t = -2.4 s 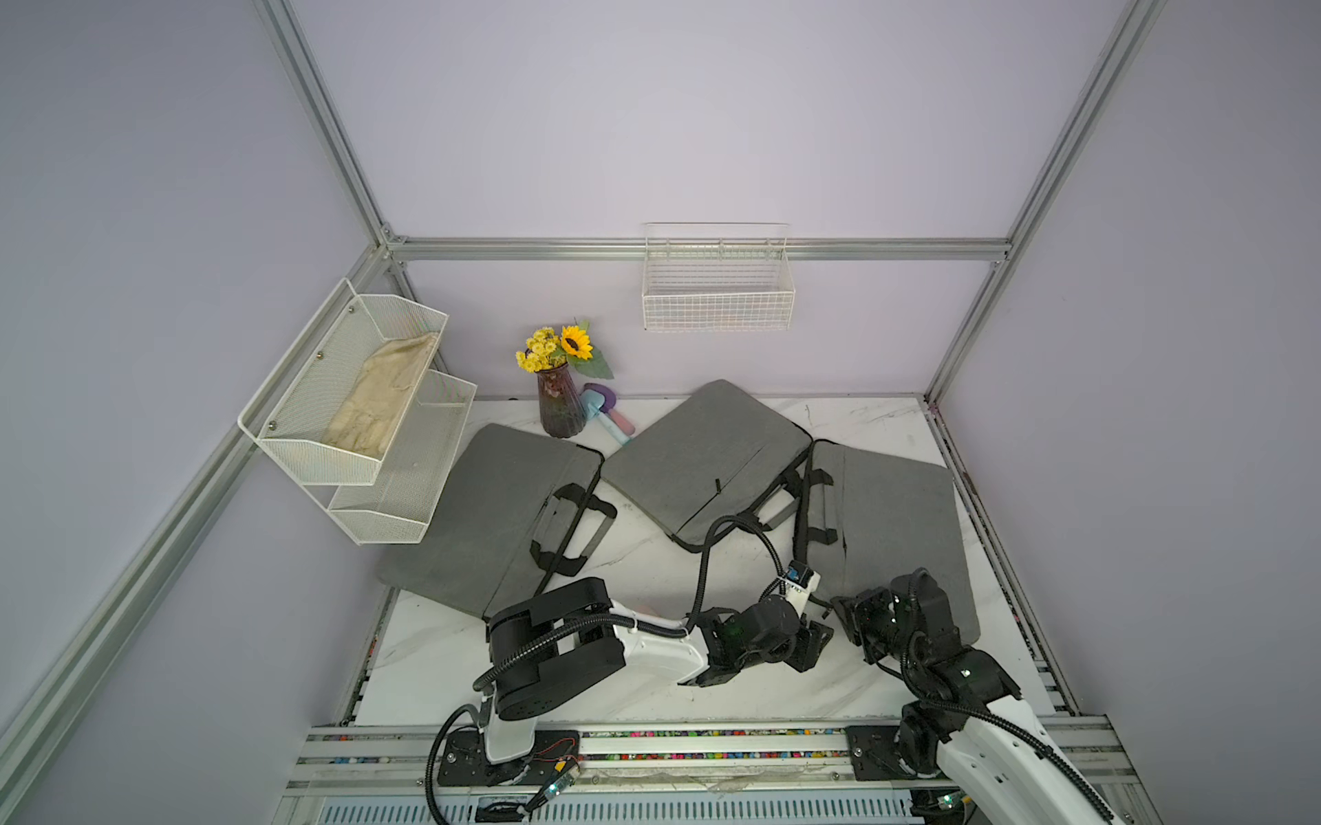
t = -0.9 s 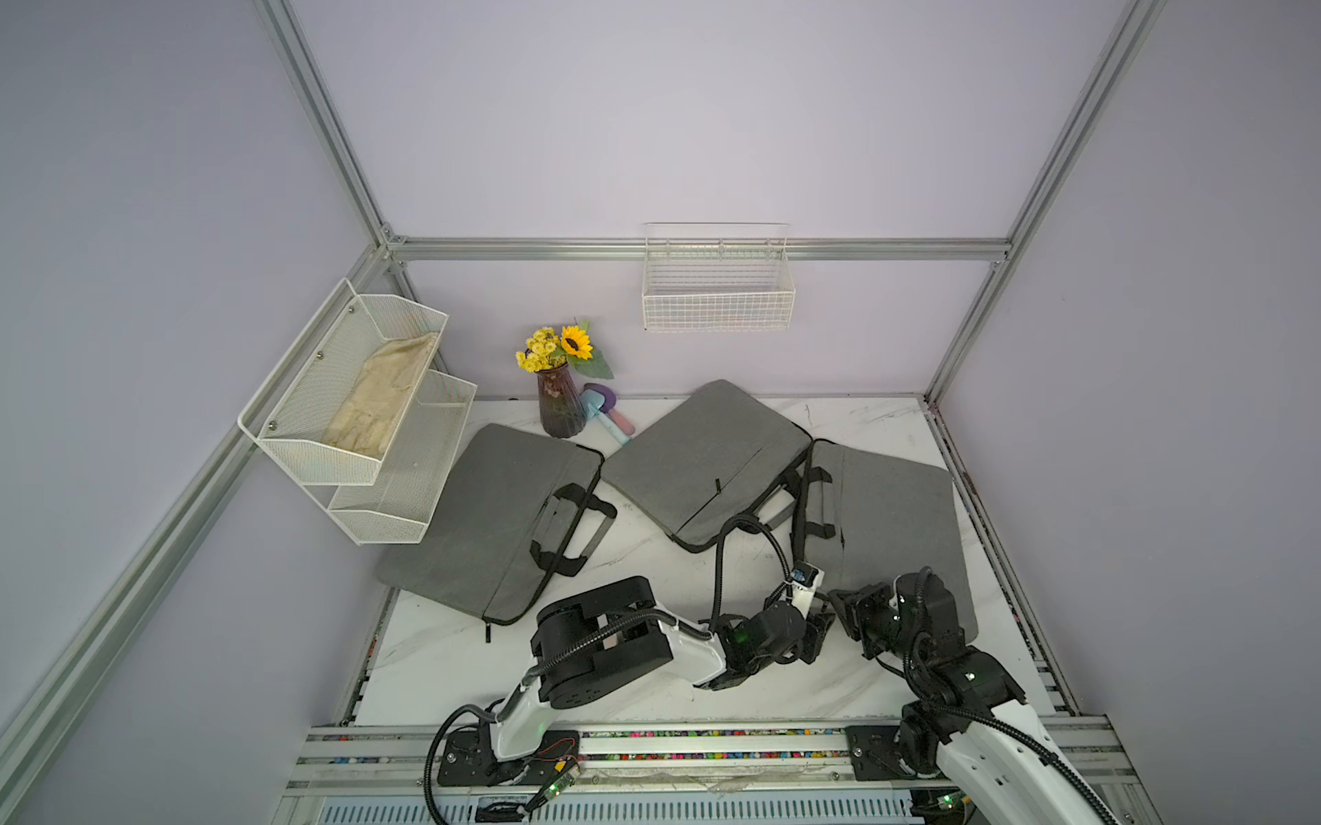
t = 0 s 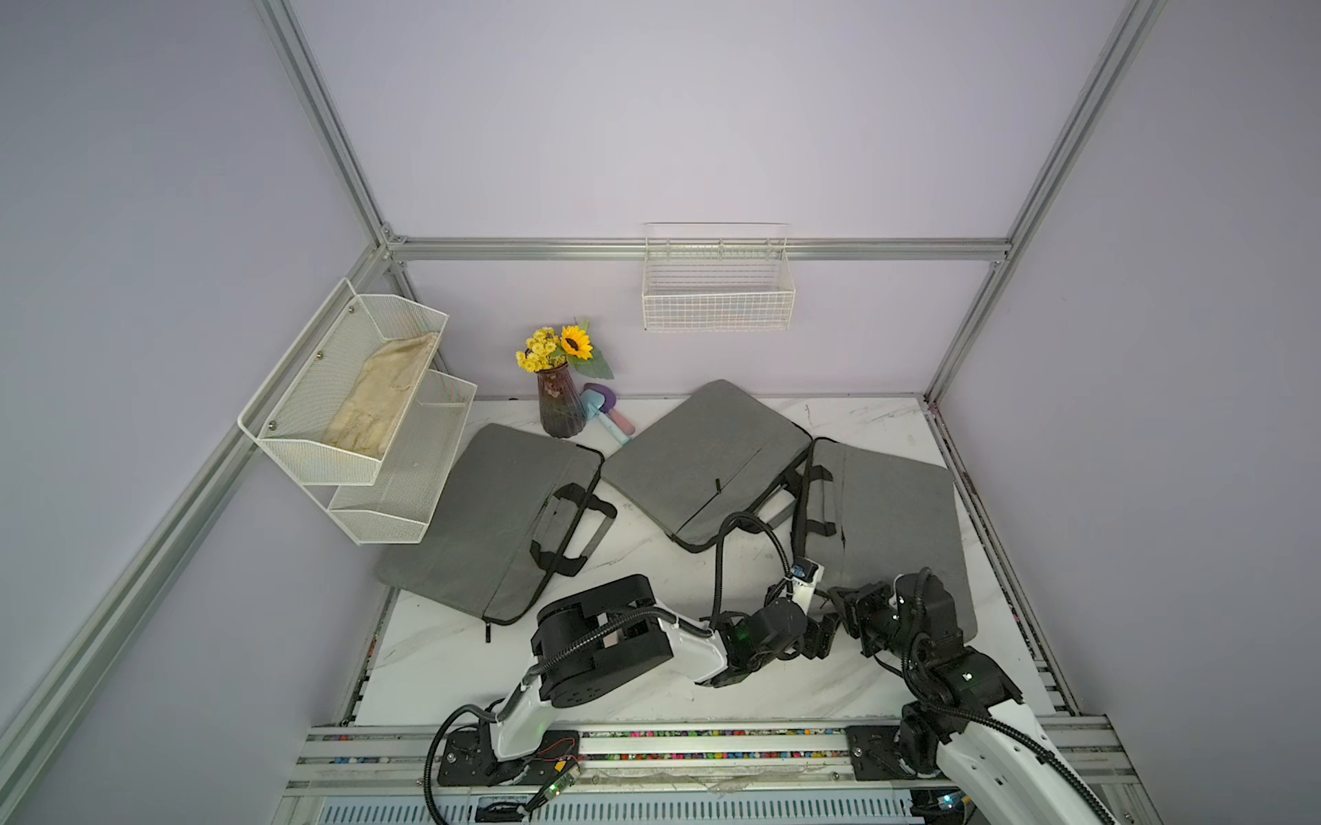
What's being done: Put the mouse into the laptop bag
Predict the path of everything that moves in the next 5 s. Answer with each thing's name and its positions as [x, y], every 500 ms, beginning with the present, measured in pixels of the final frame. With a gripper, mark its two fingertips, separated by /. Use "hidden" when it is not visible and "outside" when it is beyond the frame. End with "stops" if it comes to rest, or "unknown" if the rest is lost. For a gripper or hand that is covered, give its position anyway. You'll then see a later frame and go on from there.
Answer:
grey laptop bag with black handles: [883, 530] [881, 528] [881, 528] [884, 530] [889, 536] [894, 542] [894, 542] [890, 540] [898, 538] [912, 538] [923, 538]
robot's left gripper: [807, 595]/[844, 617] [813, 596]/[836, 610] [823, 598]/[825, 600] [820, 600]/[821, 601] [817, 613]/[818, 613] [834, 642]/[835, 643] [848, 648]/[848, 649] [842, 638]/[842, 639] [832, 614]/[833, 615] [849, 613]/[850, 614] [864, 622]/[864, 623]
robot's right gripper: [830, 591]/[831, 595] [827, 589]/[828, 593] [827, 590]/[827, 594] [834, 595]/[835, 599] [849, 606]/[850, 610] [858, 603]/[868, 629] [852, 604]/[860, 630] [853, 617]/[854, 620] [869, 612]/[870, 614] [895, 605]/[896, 608] [905, 586]/[914, 613]

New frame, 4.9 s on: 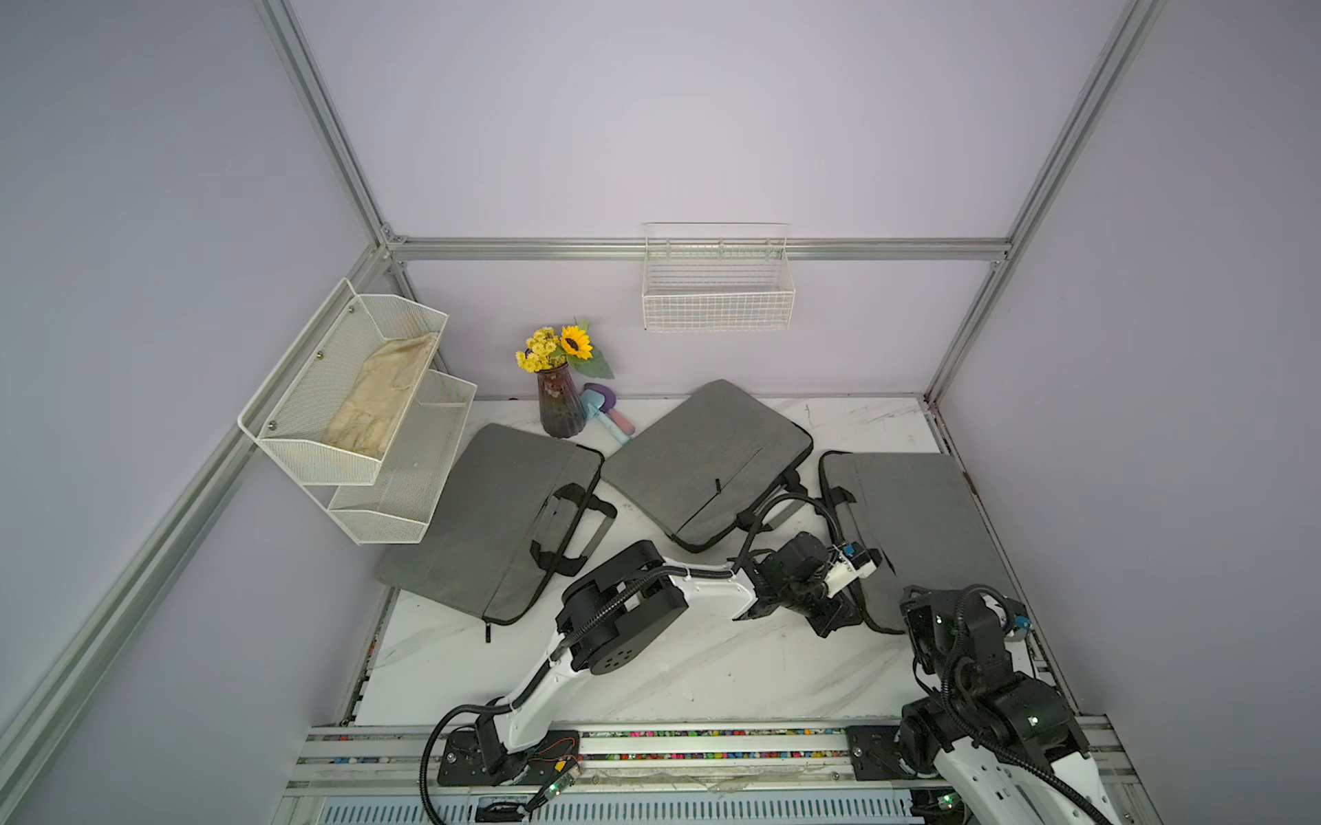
grey laptop bag with black handles: [923, 538] [921, 538] [921, 538] [921, 539] [921, 540] [915, 536] [904, 534] [892, 534] [885, 532] [870, 532] [856, 527]
robot's left gripper: [863, 621]/[864, 621] [865, 622]/[865, 623] [867, 621]/[868, 621] [869, 618]/[870, 619] [869, 617]/[869, 617] [852, 586]/[852, 587] [834, 557]/[835, 558] [774, 498]/[775, 498] [772, 480]/[773, 480] [779, 525]/[780, 525] [820, 578]/[821, 579]
robot's right gripper: [909, 587]/[917, 612] [870, 598]/[879, 631] [868, 601]/[873, 626] [877, 599]/[880, 617] [882, 607]/[882, 609] [878, 603]/[878, 604] [881, 606]/[881, 608] [893, 614]/[894, 616] [923, 601]/[923, 603] [923, 593]/[924, 595] [901, 541]/[924, 585]

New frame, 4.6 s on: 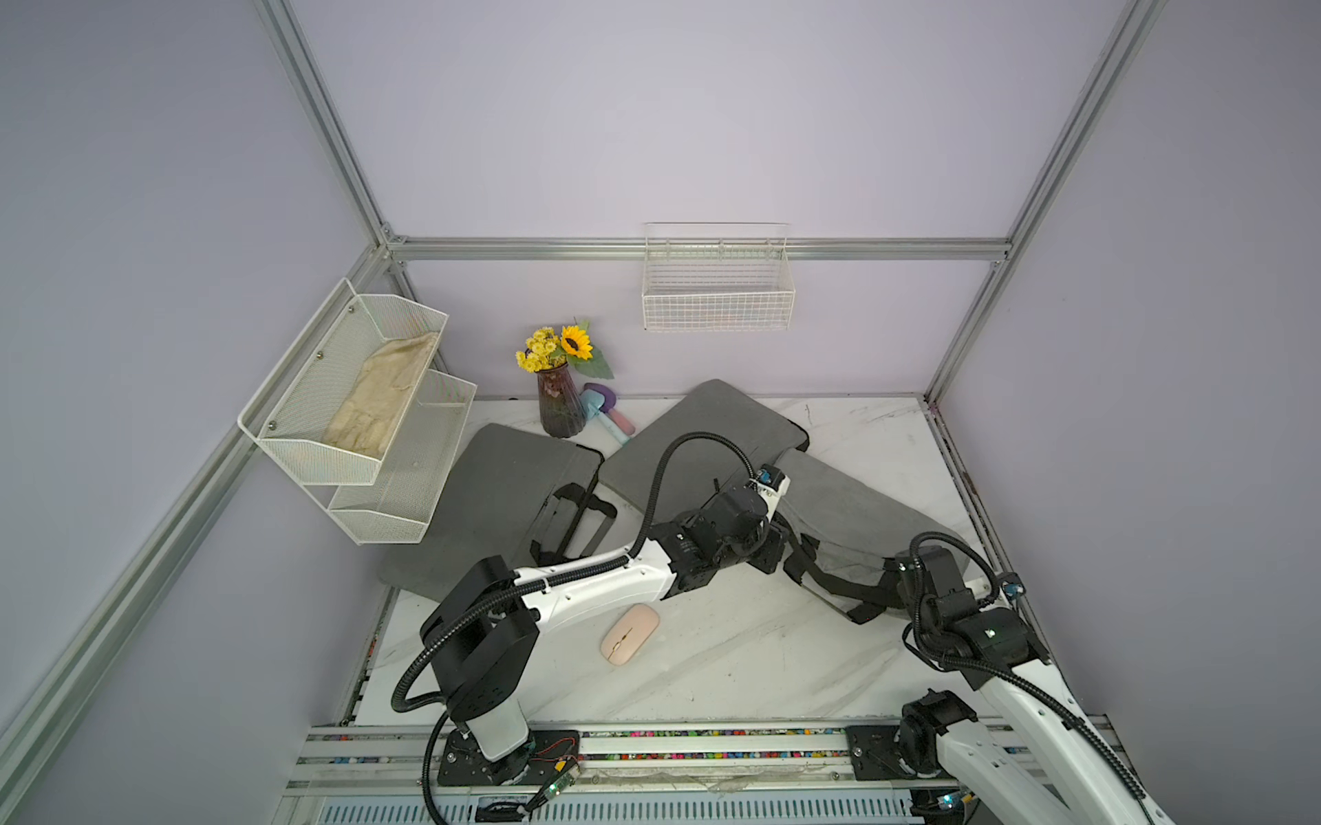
grey laptop bag with black handles: [867, 532] [853, 525] [839, 519] [828, 514] [828, 514] [828, 515] [830, 519] [831, 515] stops
robot's left gripper: [786, 534]/[787, 534] [835, 594]/[836, 595] [857, 610]/[858, 610] [860, 594]/[861, 594] [856, 612]/[856, 613] [829, 621]/[830, 622] [845, 631]/[846, 632] [853, 621]/[854, 621] [858, 608]/[858, 609] [858, 602]/[859, 602] [836, 597]/[836, 598]
robot's right gripper: [921, 591]/[923, 595] [900, 517]/[923, 566] [879, 522]/[903, 565] [852, 560]/[871, 595] [857, 575]/[858, 576] [859, 577]/[860, 579] [865, 561]/[881, 588] [866, 564]/[881, 592] [860, 578]/[875, 608] [866, 587]/[868, 590] [859, 581]/[860, 583]

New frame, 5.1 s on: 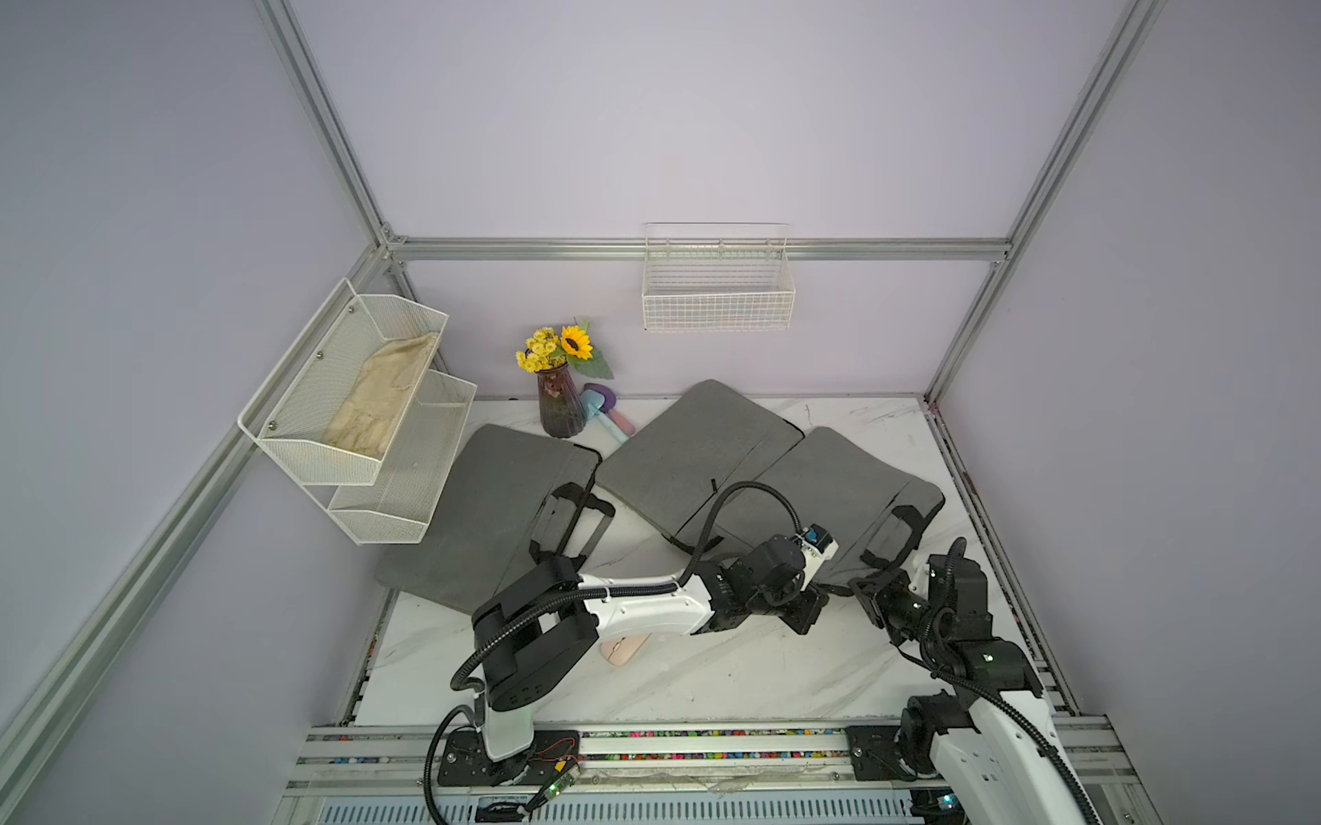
robot's left gripper: [825, 598]/[826, 599] [786, 577]/[807, 588] [799, 584]/[827, 599] [824, 619]/[853, 633] [821, 605]/[848, 614] [837, 609]/[861, 619] [842, 606]/[867, 615] [846, 608]/[855, 611] [847, 608]/[859, 612] [849, 608]/[858, 611] [845, 606]/[847, 607]
robot's right gripper: [856, 582]/[857, 584] [882, 598]/[883, 600] [887, 595]/[888, 597] [880, 590]/[881, 592] [876, 590]/[877, 592] stops

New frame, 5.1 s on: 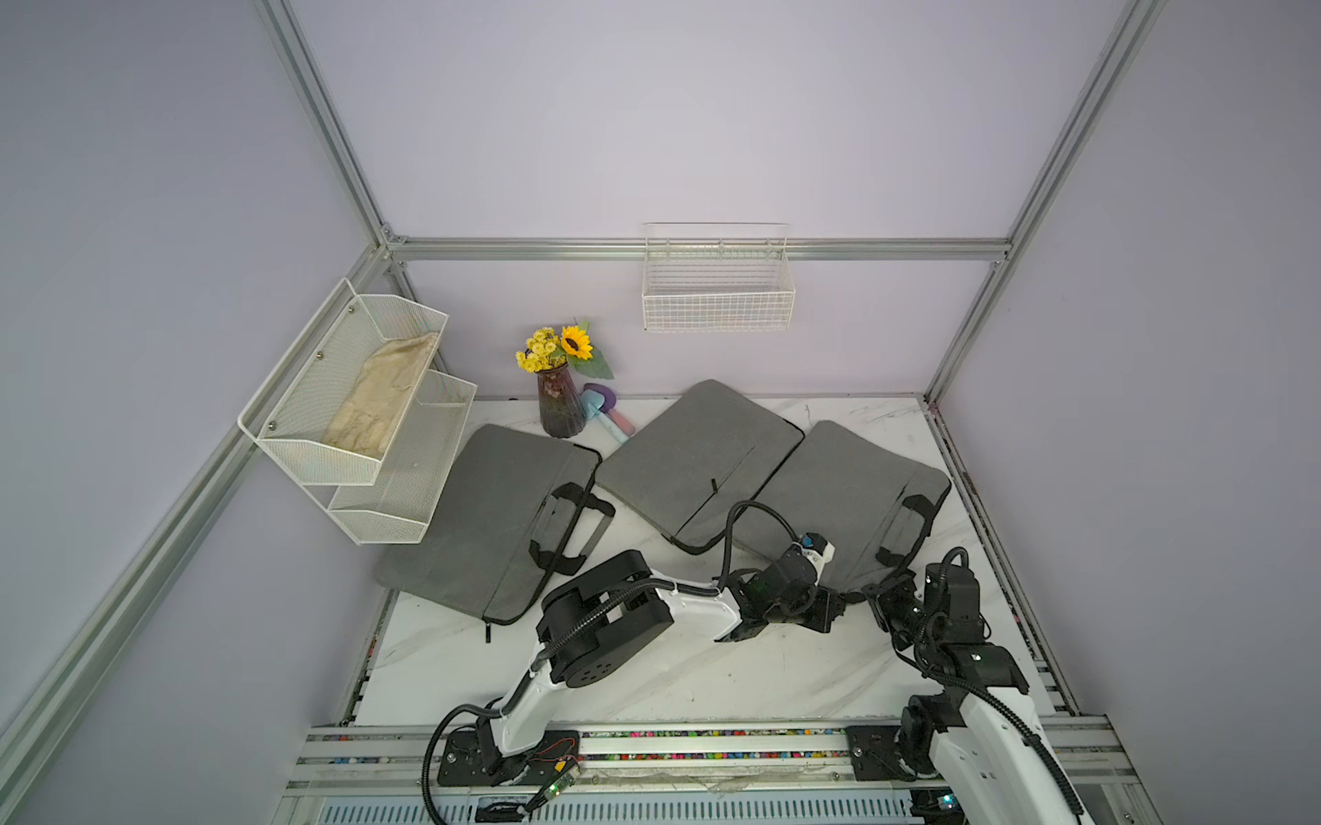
grey laptop bag with black handles: [844, 507] [844, 509] [846, 509] [848, 509] [861, 507] [881, 504] [898, 501] stops
grey laptop bag with zip pocket: [700, 460] [700, 460] [700, 460] [700, 460] [700, 460] [700, 460] [700, 460] [700, 460] [721, 467] [730, 475] [731, 476]
robot's left gripper: [841, 605]/[842, 606] [818, 613]/[820, 614] [759, 594]/[808, 607] [657, 558]/[709, 559] [535, 574]/[588, 553] [505, 590]/[556, 560] [512, 599]/[560, 568] [512, 596]/[559, 565] [504, 600]/[553, 567] [495, 613]/[544, 580] [489, 607]/[524, 565]
robot's right gripper: [867, 588]/[867, 590] [865, 592]/[866, 594] [894, 568]/[904, 588] [808, 499]/[846, 525] [695, 525]/[731, 533] [765, 527]/[798, 542] [723, 519]/[763, 533] [713, 513]/[733, 523] [772, 509]/[773, 510] [793, 496]/[810, 508] [726, 519]/[759, 529]

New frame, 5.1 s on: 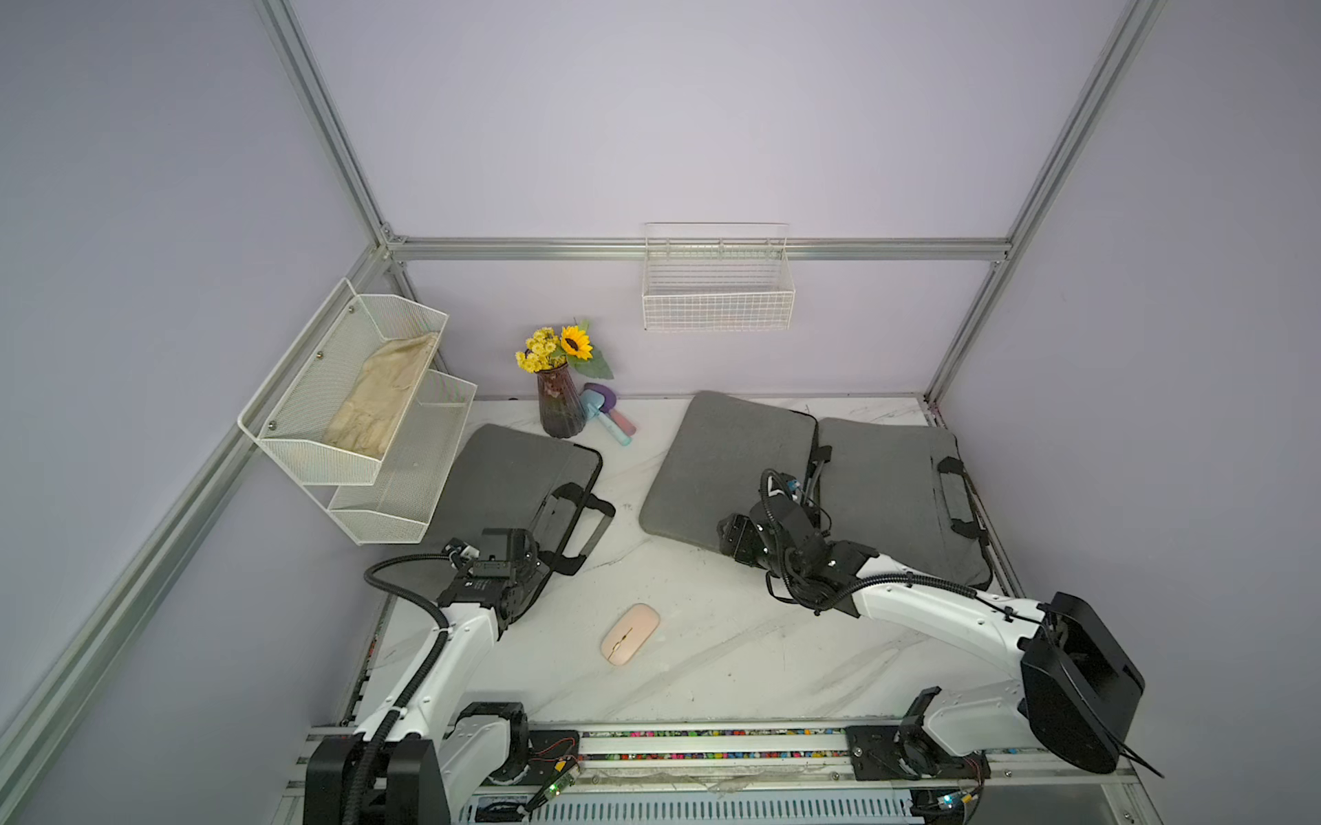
grey laptop bag with black handles: [495, 516] [501, 508] [511, 507] [515, 510] [516, 511] [517, 512] [518, 514] [520, 518] [526, 516] stops
robot's left gripper: [495, 605]/[528, 566] [510, 603]/[523, 584] [567, 594]/[594, 565] [512, 606]/[548, 562] [475, 623]/[517, 579] [488, 619]/[530, 578] [512, 630]/[545, 585] [521, 600]/[524, 593] [529, 591]/[529, 589] stops
robot's right gripper: [720, 524]/[753, 533] [712, 531]/[745, 540] [695, 546]/[728, 552] [616, 571]/[654, 567] [559, 575]/[592, 571] [575, 567]/[576, 566] [577, 564]/[578, 564] [580, 568]/[582, 568] [572, 589]/[599, 581] [561, 627]/[589, 617] [555, 618]/[580, 611]

